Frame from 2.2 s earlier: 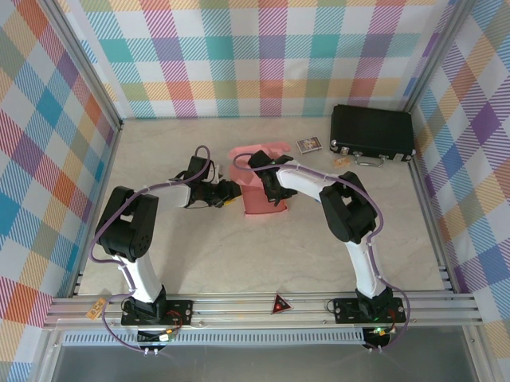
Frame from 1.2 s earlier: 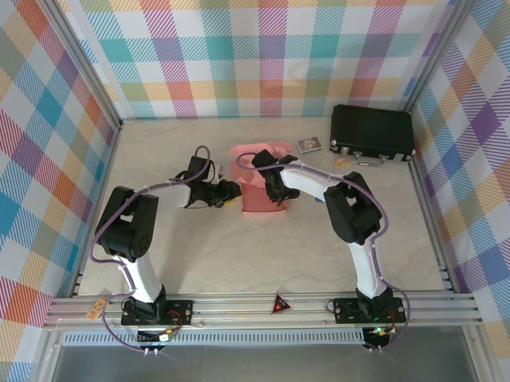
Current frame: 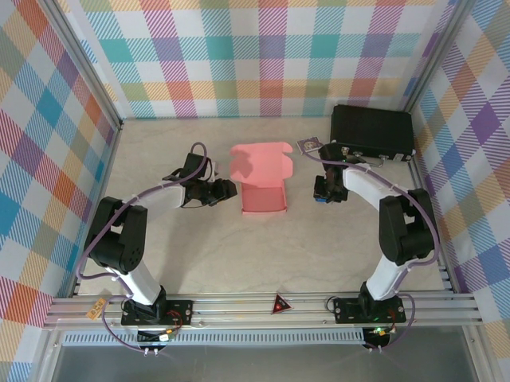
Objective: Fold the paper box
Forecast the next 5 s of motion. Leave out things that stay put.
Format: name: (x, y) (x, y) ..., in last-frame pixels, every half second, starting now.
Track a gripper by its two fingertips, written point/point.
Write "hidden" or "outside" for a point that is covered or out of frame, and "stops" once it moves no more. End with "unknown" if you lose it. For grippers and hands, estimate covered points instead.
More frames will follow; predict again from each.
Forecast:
key with blue tag: (322, 198) (323, 198) (324, 199) (329, 209) (322, 202) (298, 197) (274, 193) (265, 199) (258, 198) stops
robot's left gripper: (227, 197)/(236, 193) (227, 197)/(236, 193) (227, 197)/(236, 193) (227, 197)/(236, 193) (227, 197)/(236, 193) (221, 186)/(230, 182) (216, 186)/(226, 183) (215, 189)/(225, 185) (215, 189)/(225, 185) (216, 169)/(231, 168) (222, 164)/(237, 167)
robot's right gripper: (320, 195)/(330, 197) (319, 197)/(334, 199) (320, 198)/(326, 198) (327, 201)/(328, 201) (328, 189)/(329, 189) (304, 172)/(305, 172) (272, 181)/(273, 181) (264, 190)/(264, 190) (261, 187)/(271, 186) (291, 159)/(302, 158) (289, 164)/(301, 159)

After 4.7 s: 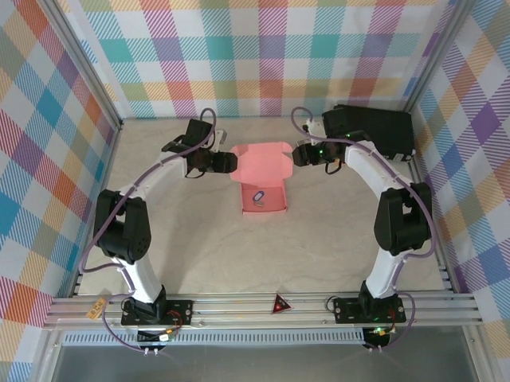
robot's left gripper: (218, 164)/(234, 165) (226, 162)/(239, 165) (230, 164)/(240, 166) (233, 165)/(239, 166) (236, 165)/(237, 165) (237, 161)/(239, 161) (237, 158)/(239, 159) (236, 160)/(239, 160) (237, 161)/(240, 161) stops
robot's right gripper: (295, 159)/(308, 157) (287, 164)/(297, 159) (285, 161)/(291, 158) (285, 162)/(289, 160) (285, 164)/(286, 163) (287, 163)/(288, 163) (285, 160)/(286, 159) (284, 158)/(284, 157) (284, 161)/(285, 161) stops

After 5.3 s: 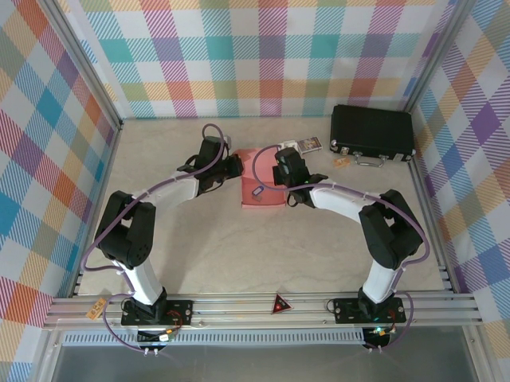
pink paper box: (262, 177) (262, 181) (262, 185) (263, 188) (262, 189) (262, 187) (263, 184) (263, 183) (262, 184) (262, 187) (260, 189)
robot's left gripper: (239, 165)/(240, 165) (239, 168)/(240, 168) (239, 173)/(241, 172) (238, 177)/(241, 177) (237, 180)/(240, 179) (238, 181)/(239, 181) (241, 173)/(241, 173) (241, 170)/(242, 170) (242, 174)/(244, 174) (241, 181)/(244, 181) (238, 191)/(241, 191)
robot's right gripper: (286, 164)/(286, 164) (286, 168)/(286, 168) (286, 173)/(287, 173) (286, 176)/(286, 176) (286, 178)/(286, 178) (285, 178)/(286, 178) (285, 174)/(286, 174) (285, 171)/(285, 171) (285, 173)/(286, 173) (284, 178)/(284, 178) (283, 186)/(284, 186)

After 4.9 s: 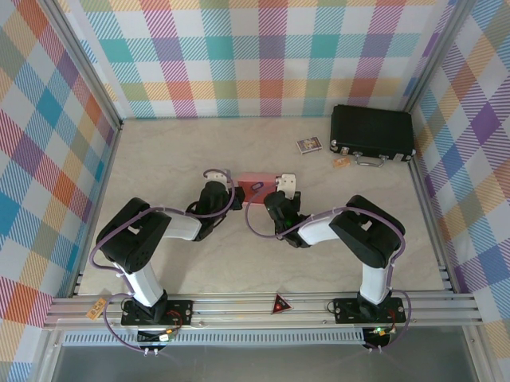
robot's left gripper: (239, 189)/(242, 189) (235, 194)/(240, 194) (224, 193)/(230, 193) (230, 170)/(237, 170) (241, 179)/(248, 179) (244, 180)/(252, 180) (243, 185)/(253, 185) (243, 187)/(254, 188) (241, 186)/(255, 188) (235, 186)/(252, 188) (241, 192)/(251, 193)
robot's right gripper: (283, 185)/(283, 185) (283, 191)/(284, 191) (285, 192)/(286, 192) (285, 193)/(286, 193) (283, 195)/(292, 195) (285, 202)/(305, 201) (308, 209)/(330, 211) (305, 198)/(325, 201) (280, 191)/(297, 192) (281, 194)/(293, 195) (281, 195)/(287, 196)

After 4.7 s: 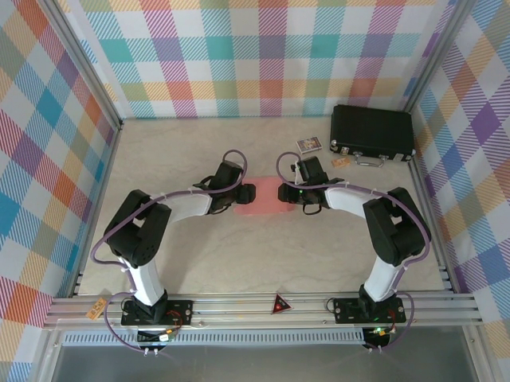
pink paper box: (264, 195) (264, 197) (261, 201) (259, 202) (257, 204) (257, 204) (257, 204) (255, 204) (252, 201) (249, 193) (249, 193)
robot's left gripper: (237, 190)/(251, 191) (241, 194)/(251, 194) (238, 202)/(248, 201) (239, 214)/(248, 211) (225, 211)/(244, 207) (225, 191)/(240, 190) (233, 194)/(243, 193) (234, 195)/(241, 194) (232, 195)/(238, 194) (231, 193)/(237, 192) (234, 199)/(240, 198)
robot's right gripper: (282, 194)/(291, 195) (281, 196)/(287, 197) (278, 198)/(285, 199) (267, 185)/(276, 184) (278, 168)/(293, 169) (282, 204)/(294, 210) (269, 206)/(278, 213) (263, 204)/(269, 209) (259, 199)/(264, 203) (254, 189)/(258, 193) (246, 181)/(251, 184)

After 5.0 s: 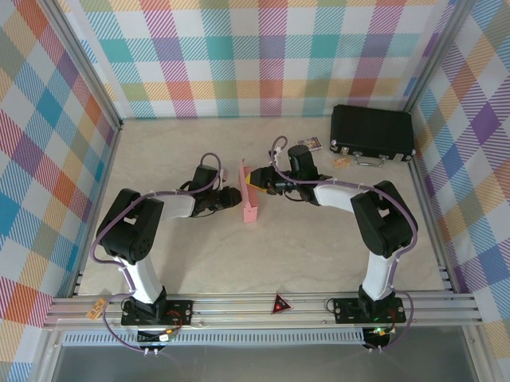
pink paper box: (249, 193) (249, 193) (249, 193) (250, 191) (250, 190) (250, 190) (250, 190) (250, 190) (251, 191) (254, 192) (260, 193)
robot's left gripper: (234, 200)/(240, 198) (231, 199)/(237, 198) (232, 194)/(238, 192) (235, 191)/(241, 189) (234, 189)/(240, 188) (218, 174)/(235, 172) (232, 170)/(259, 173) (242, 180)/(261, 185) (245, 184)/(257, 189) (252, 181)/(261, 190) (260, 183)/(264, 195)
robot's right gripper: (246, 181)/(251, 184) (248, 178)/(255, 181) (252, 185)/(260, 187) (252, 188)/(258, 191) (255, 186)/(263, 189) (264, 181)/(273, 185) (292, 186)/(302, 190) (296, 190)/(306, 194) (297, 190)/(307, 195) (301, 190)/(311, 194) (303, 192)/(313, 197)

